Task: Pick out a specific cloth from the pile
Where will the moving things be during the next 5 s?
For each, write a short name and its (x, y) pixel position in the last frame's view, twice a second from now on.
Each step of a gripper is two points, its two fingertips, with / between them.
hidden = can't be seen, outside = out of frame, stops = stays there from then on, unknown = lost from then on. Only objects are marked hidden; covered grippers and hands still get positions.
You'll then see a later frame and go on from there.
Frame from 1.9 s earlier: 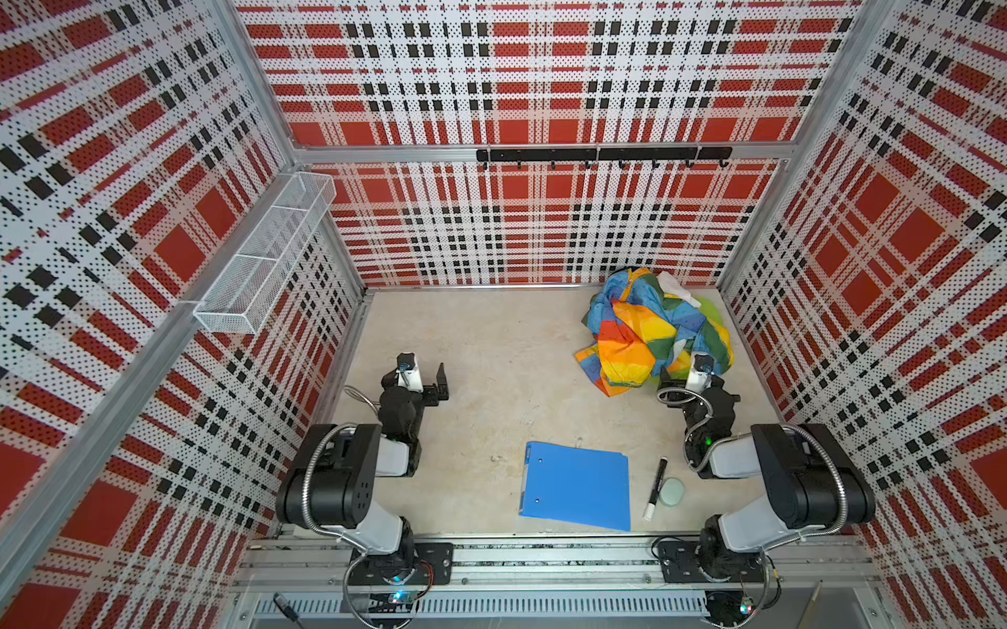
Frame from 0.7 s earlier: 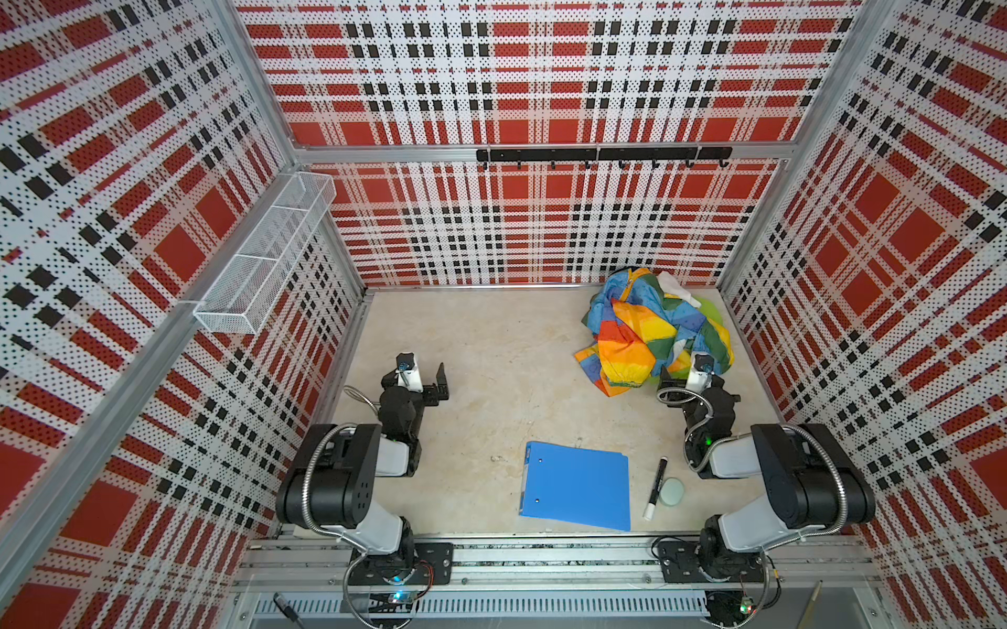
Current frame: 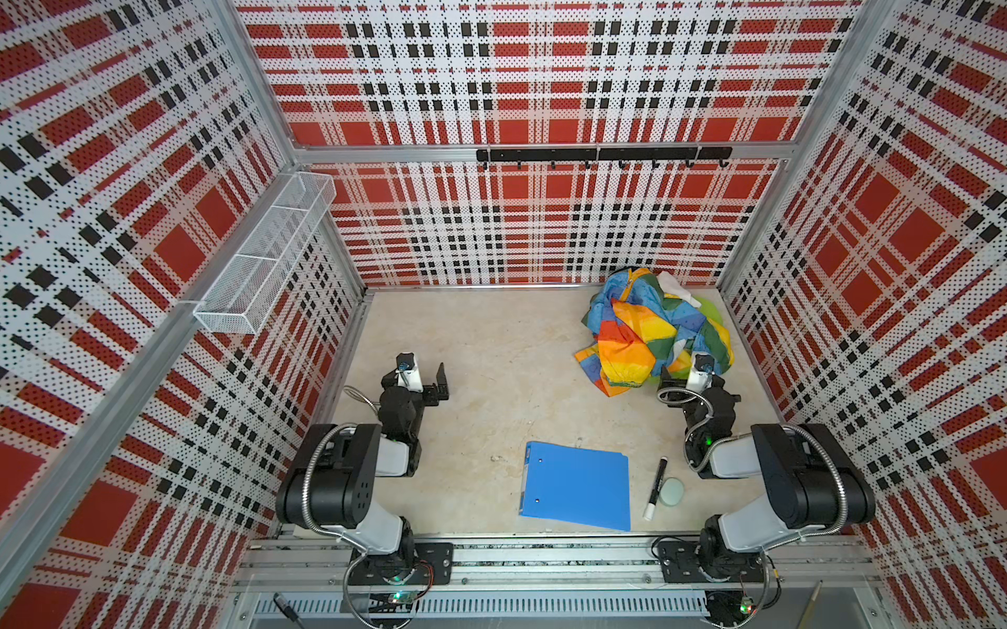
rainbow patchwork cloth: (645, 330) (645, 330) (645, 330) (645, 330) (645, 330) (644, 330) (635, 328) (627, 327) (622, 332) stops
white cloth: (678, 310) (678, 310) (678, 310) (678, 310) (678, 310) (678, 310) (678, 323) (676, 336) stops
left gripper: (400, 363)/(442, 363) (403, 344)/(447, 343) (419, 318)/(464, 317) (487, 299)/(532, 307) (501, 331)/(537, 347) (506, 334)/(541, 350) stops
right gripper: (666, 366)/(708, 366) (674, 352)/(717, 355) (683, 332)/(725, 338) (674, 319)/(701, 311) (677, 336)/(688, 321) (681, 332)/(688, 323) (676, 305)/(681, 300) (655, 285)/(660, 279) (640, 295)/(646, 284) (647, 309)/(655, 294) (678, 329)/(688, 312)

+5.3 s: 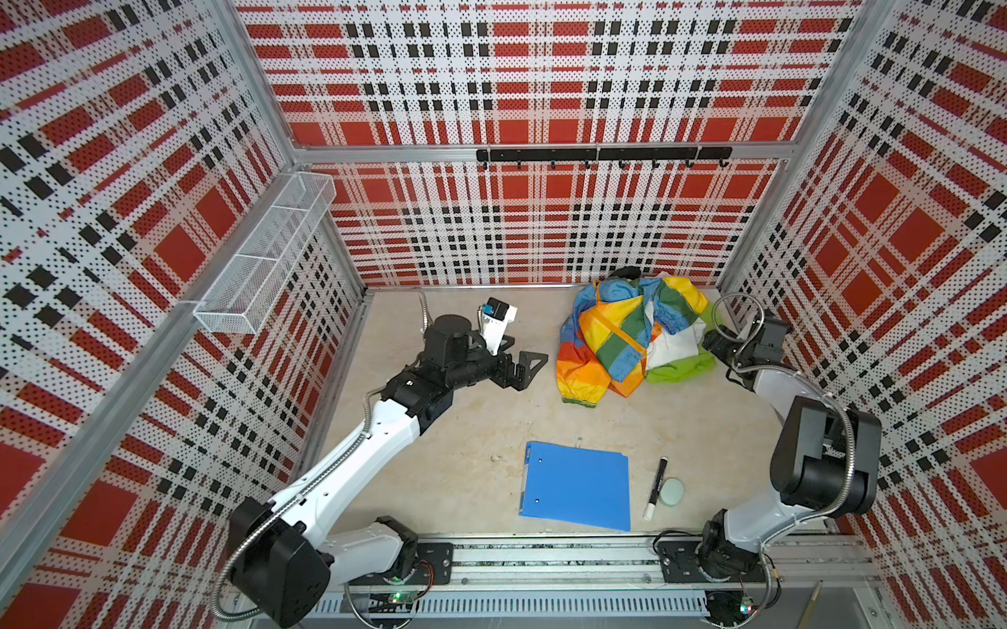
lime green cloth: (689, 351) (689, 351) (689, 351) (689, 350) (690, 345) (690, 339) (690, 335) (695, 337) (707, 341) (713, 332) (679, 314)
white cloth: (675, 340) (675, 340) (675, 340) (675, 340) (675, 337) (673, 331) (670, 326) (670, 328) (670, 345) (677, 363) (685, 365)
left gripper: (514, 338)/(549, 355) (514, 338)/(549, 355) (514, 338)/(549, 355) (514, 338)/(549, 355) (514, 338)/(549, 355) (514, 338)/(549, 355) (514, 338)/(549, 355) (514, 337)/(548, 353) (513, 337)/(548, 352) (511, 334)/(544, 350) (497, 325)/(528, 343)
right gripper: (703, 343)/(716, 327) (703, 350)/(716, 335) (702, 355)/(713, 343) (703, 354)/(710, 347) (703, 338)/(707, 333) (699, 318)/(704, 314) (699, 307)/(704, 302) (706, 298)/(711, 293) (715, 288)/(719, 283) (716, 277)/(721, 272) (687, 259)/(691, 254)

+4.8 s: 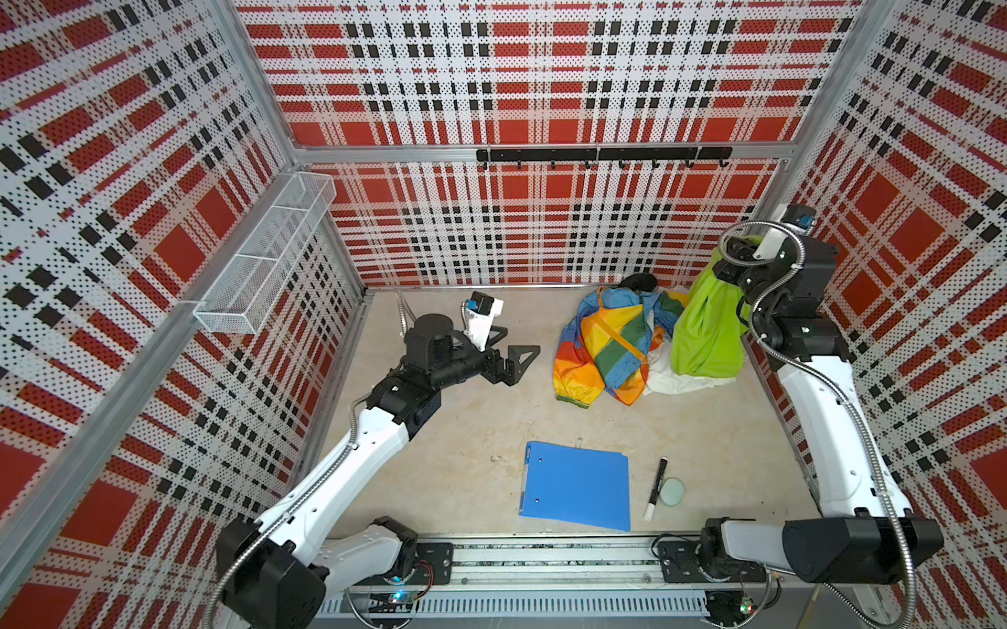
lime green cloth: (710, 319) (634, 305) (562, 300) (510, 329) (494, 365) (500, 379) (505, 381) (508, 379) (510, 377) (509, 375) (501, 370)
left gripper: (508, 330)/(540, 348) (479, 318)/(510, 335) (453, 313)/(483, 330) (435, 339)/(469, 353) (433, 359)/(466, 368) (426, 357)/(461, 360) (426, 357)/(461, 359) (430, 358)/(464, 360) stops
right gripper: (714, 270)/(719, 266) (645, 242)/(650, 237) (577, 227)/(582, 222) (513, 268)/(517, 263) (483, 310)/(486, 305) (474, 354)/(477, 349) (483, 379)/(486, 374) (484, 379)/(488, 373) (497, 376)/(502, 368) (508, 370)/(512, 363) (496, 363)/(499, 357)

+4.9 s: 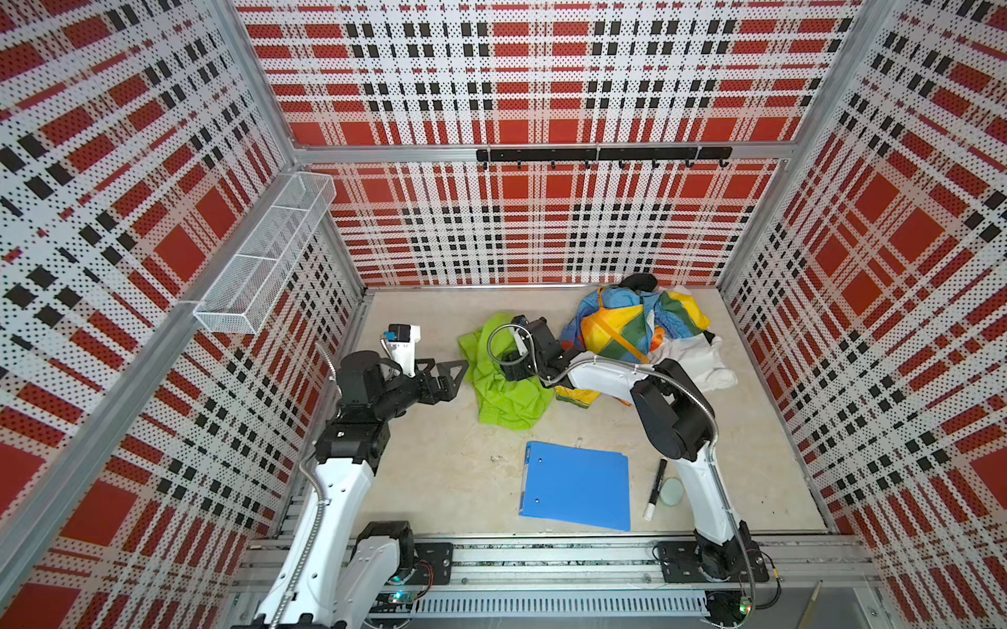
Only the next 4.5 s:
lime green cloth: (505, 373) (489, 359) (486, 352) stops
left gripper: (434, 360)/(469, 362) (434, 360)/(469, 362) (434, 360)/(469, 362) (435, 360)/(470, 362) (438, 360)/(475, 362) (440, 358)/(479, 359) (411, 365)/(451, 363) (400, 368)/(441, 367) stops
right gripper: (500, 366)/(504, 360) (483, 351)/(486, 345) (480, 344)/(483, 338) (497, 350)/(504, 338) (537, 356)/(560, 346) (584, 363)/(618, 357) (626, 370)/(666, 366) (662, 370)/(705, 370) stops

